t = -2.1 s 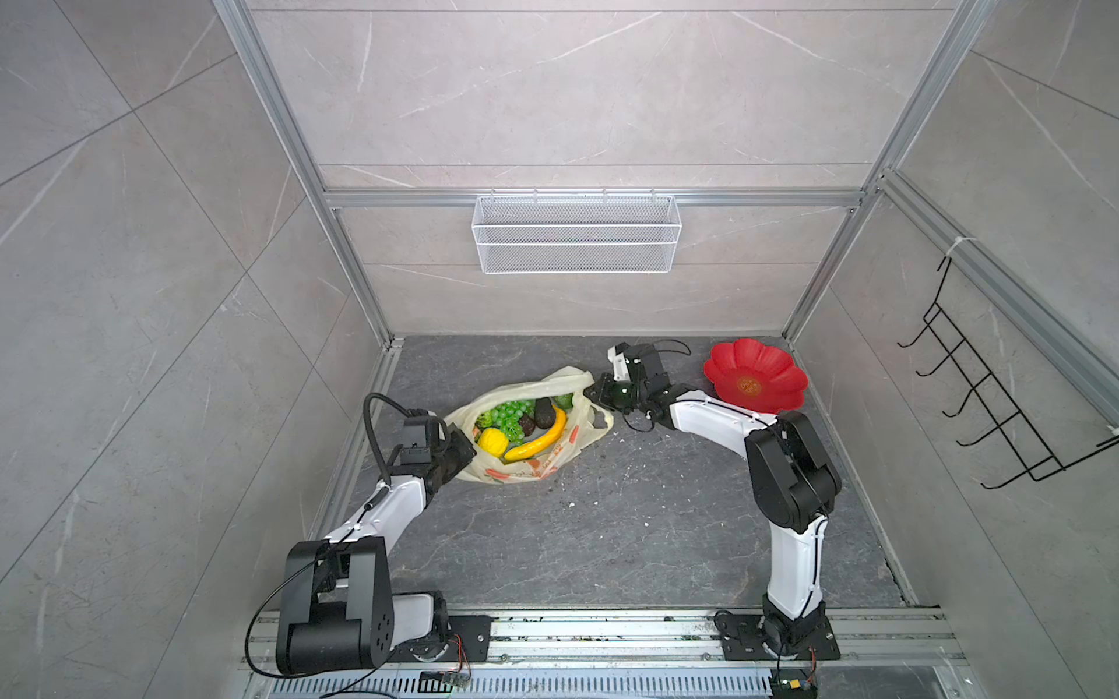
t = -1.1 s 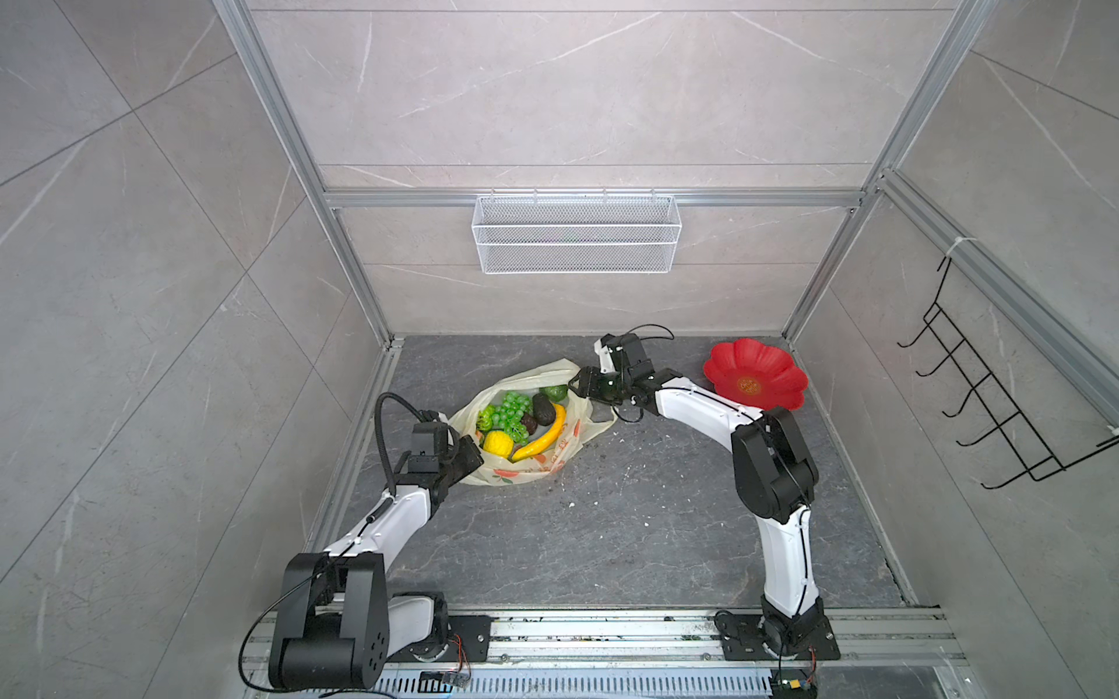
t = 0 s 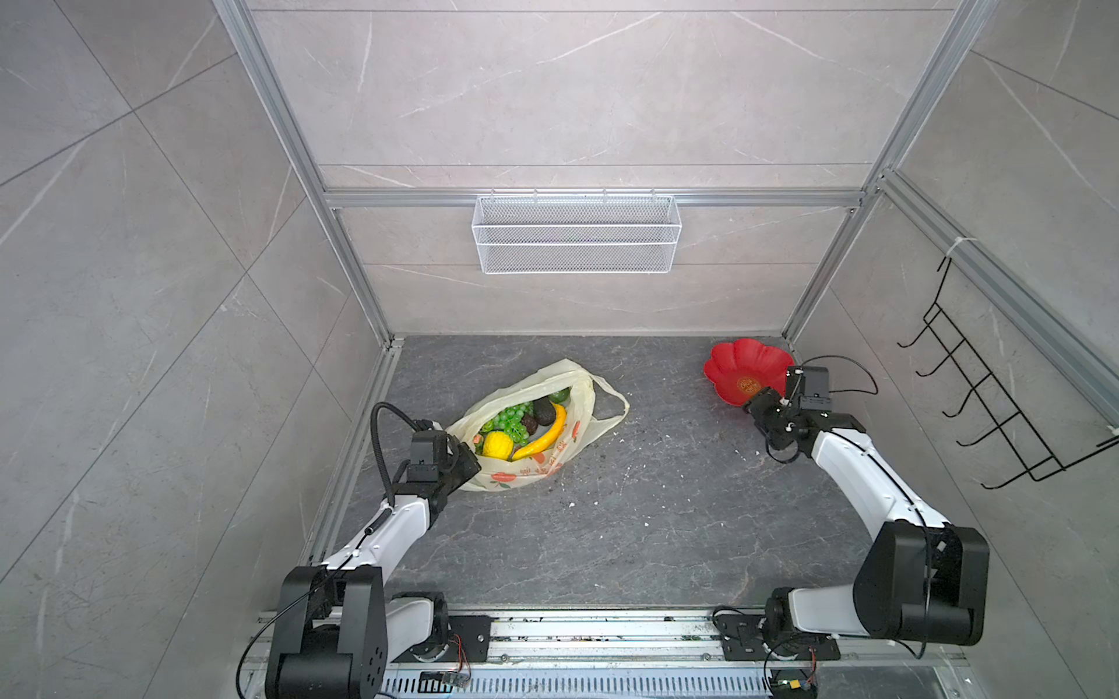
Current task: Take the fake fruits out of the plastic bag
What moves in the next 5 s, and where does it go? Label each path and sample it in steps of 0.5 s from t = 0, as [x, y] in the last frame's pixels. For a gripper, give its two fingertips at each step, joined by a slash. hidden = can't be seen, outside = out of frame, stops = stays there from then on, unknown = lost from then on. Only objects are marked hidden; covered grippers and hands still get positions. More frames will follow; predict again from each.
red flower-shaped bowl: [755, 376] [755, 376] [753, 375] [749, 374] [735, 371] [690, 389] [647, 456] [623, 497] [612, 523] stops
right gripper: [743, 405]/[752, 414] [755, 406]/[762, 415] [755, 402]/[759, 412] [755, 400]/[757, 409] [748, 405]/[750, 412] [720, 430]/[722, 437] [690, 484]/[692, 491] [672, 516]/[674, 523] [663, 535]/[664, 542] [659, 519]/[664, 529] [626, 449]/[626, 472]

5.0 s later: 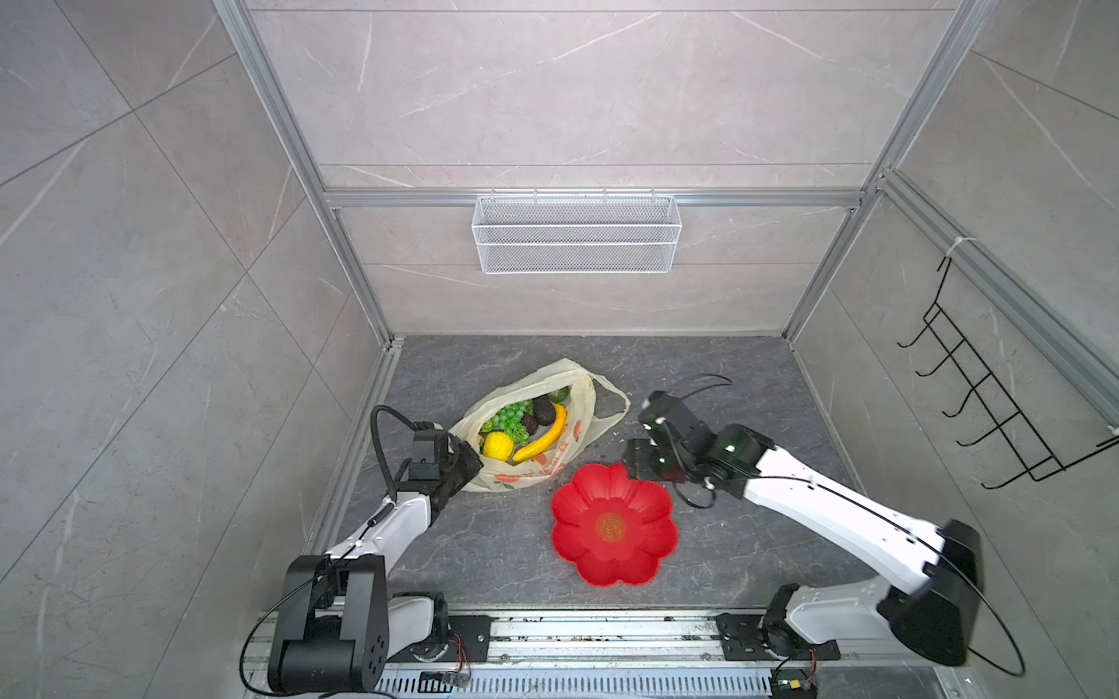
left gripper: [469, 449]/[474, 454] [467, 449]/[472, 454] [467, 449]/[472, 454] [467, 449]/[472, 454] [467, 449]/[472, 454] [467, 450]/[473, 455] [470, 452]/[476, 457] [471, 462]/[477, 467] stops
right gripper: [626, 449]/[626, 472] [532, 409]/[544, 428] [528, 411]/[548, 423] [530, 411]/[551, 421] [533, 414]/[553, 419] [535, 413]/[554, 418] [554, 421]/[570, 433] [579, 455]/[594, 466] [590, 491]/[610, 493] stops

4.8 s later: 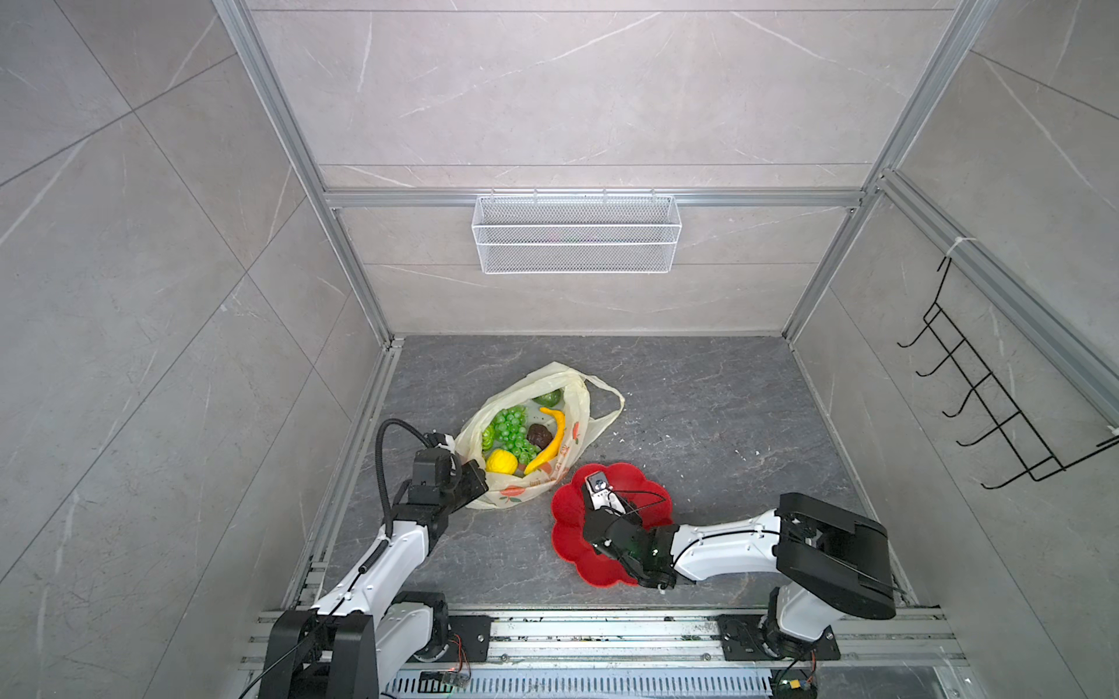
yellow lemon: [502, 463] [501, 463] [500, 463] [500, 463] [500, 463] [497, 464] [497, 466] [497, 465] [501, 458] [524, 456] [571, 472]
right gripper: [586, 496]/[607, 493] [584, 496]/[608, 493] [581, 495]/[608, 491] [579, 491]/[605, 486] [525, 460]/[539, 480] [493, 452]/[502, 477] [484, 454]/[494, 477] [483, 456]/[493, 476] [495, 446]/[500, 470] [522, 444]/[524, 471] [565, 471]/[577, 480]

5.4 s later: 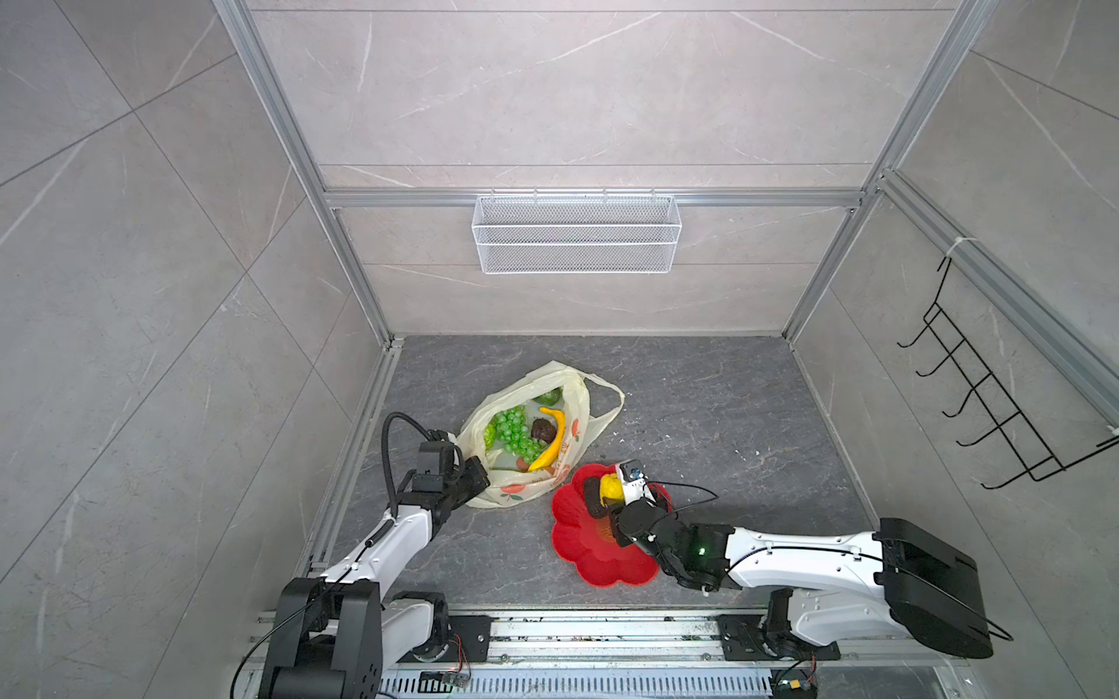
right gripper: [601, 498]/[624, 488] [612, 496]/[635, 484] [612, 496]/[635, 486] [609, 497]/[636, 486] [607, 498]/[637, 486] [609, 498]/[639, 487] [602, 480]/[626, 477] [551, 435]/[560, 459] [525, 440]/[537, 463] [523, 437]/[542, 451] [528, 432]/[549, 443]

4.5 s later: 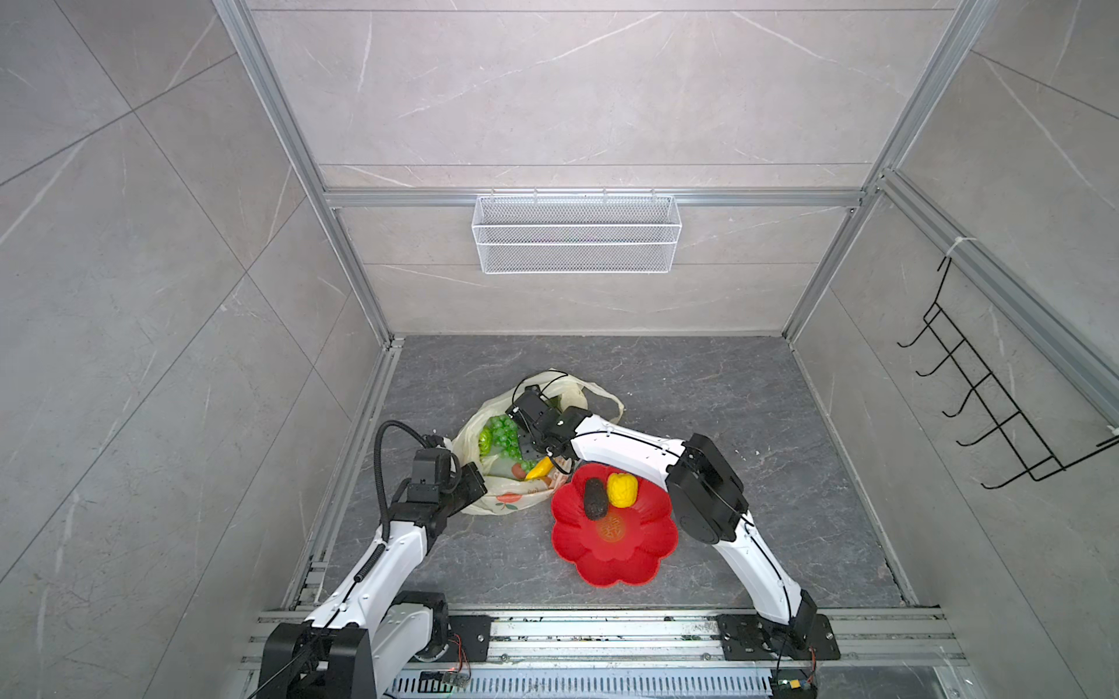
right gripper: [523, 437]/[542, 451] [528, 432]/[549, 443] [532, 430]/[552, 438] [532, 430]/[549, 436] [533, 426]/[553, 435] [561, 442]/[581, 451] [598, 514]/[617, 512] [611, 527]/[631, 519] [624, 541]/[644, 526] [636, 554]/[657, 533] [630, 550]/[653, 529]

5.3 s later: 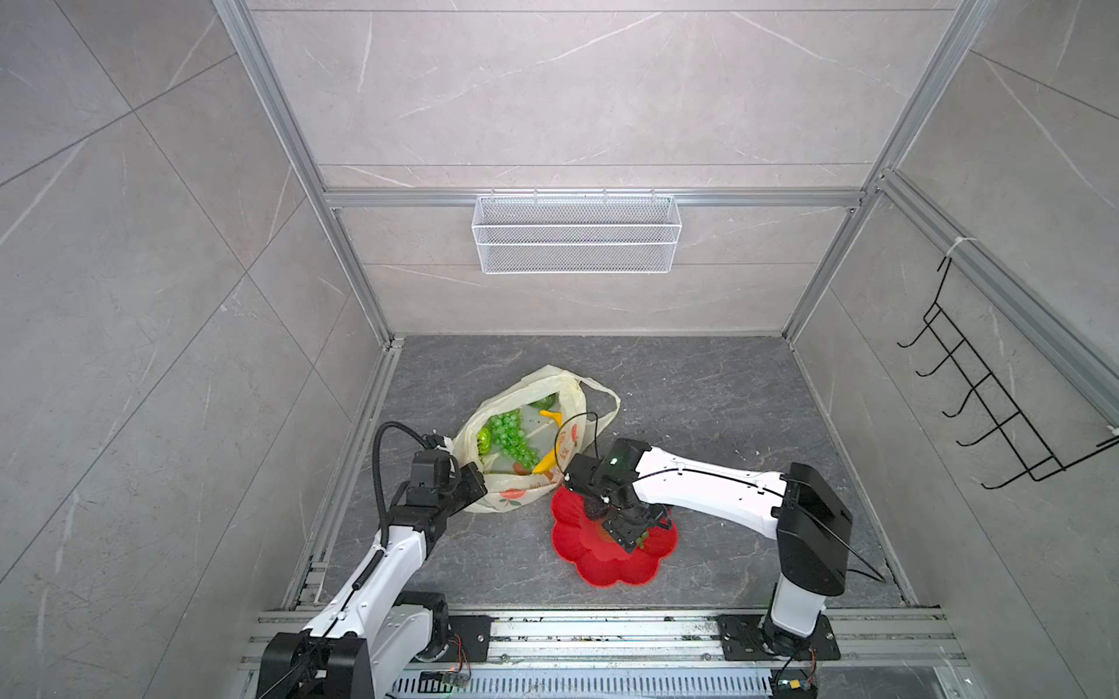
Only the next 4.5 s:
green grape bunch: [510, 437] [513, 442] [512, 449] [501, 458] stops
dark green lime: [544, 400] [548, 403] [551, 407] hidden [546, 424] stops
left gripper: [474, 472]/[479, 477] [472, 476]/[478, 481] [465, 478]/[470, 484] [456, 484]/[461, 489] stops
right gripper: [626, 547]/[650, 526] [619, 517]/[640, 512] [582, 453]/[594, 476] [511, 452]/[520, 476] [474, 462]/[486, 487] [461, 456]/[473, 479] [455, 447]/[468, 467] stops

